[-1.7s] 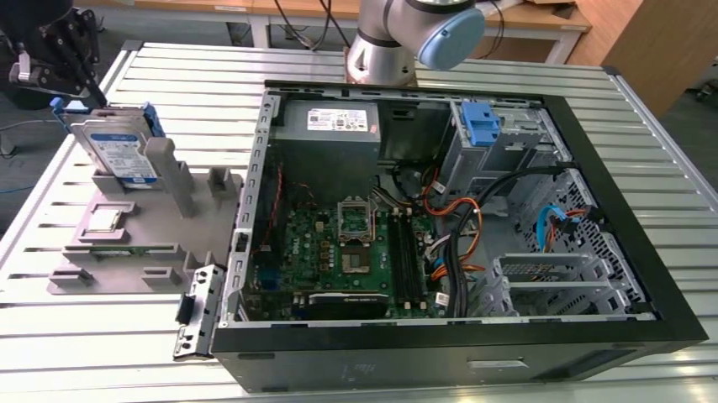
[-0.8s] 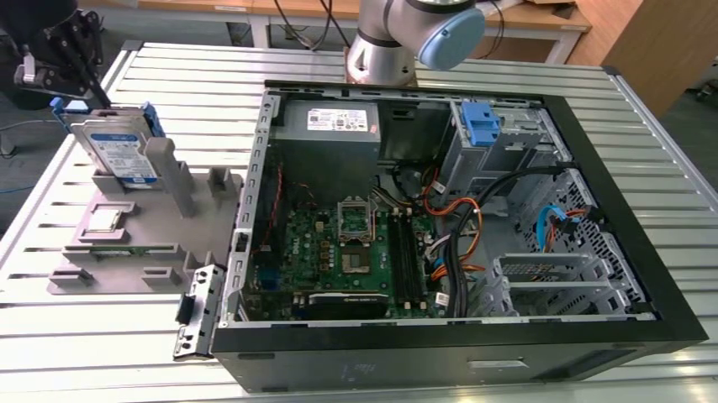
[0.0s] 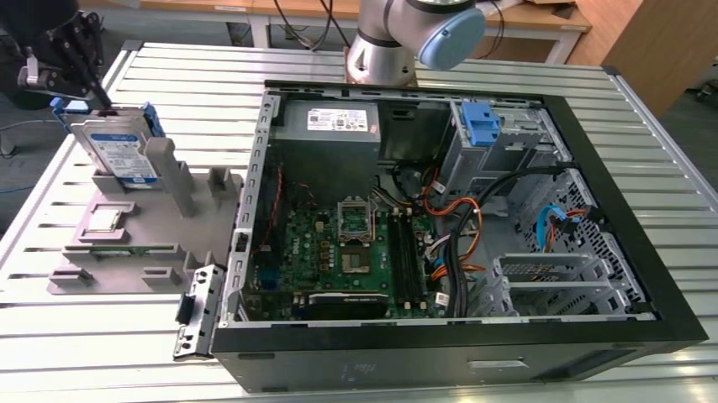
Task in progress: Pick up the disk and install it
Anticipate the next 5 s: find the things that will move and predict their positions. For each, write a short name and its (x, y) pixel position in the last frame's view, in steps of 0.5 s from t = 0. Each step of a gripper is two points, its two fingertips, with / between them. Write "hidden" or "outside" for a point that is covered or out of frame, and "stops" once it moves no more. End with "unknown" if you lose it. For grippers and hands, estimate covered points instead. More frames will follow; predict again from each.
gripper: (102, 108)/(102, 108) (103, 108)/(103, 108) (104, 108)/(104, 108) (104, 108)/(104, 108) (104, 108)/(104, 109) (107, 101)/(100, 115) (109, 93)/(96, 121) (108, 94)/(96, 123) (111, 97)/(100, 125) (110, 99)/(99, 127) (111, 103)/(100, 131)

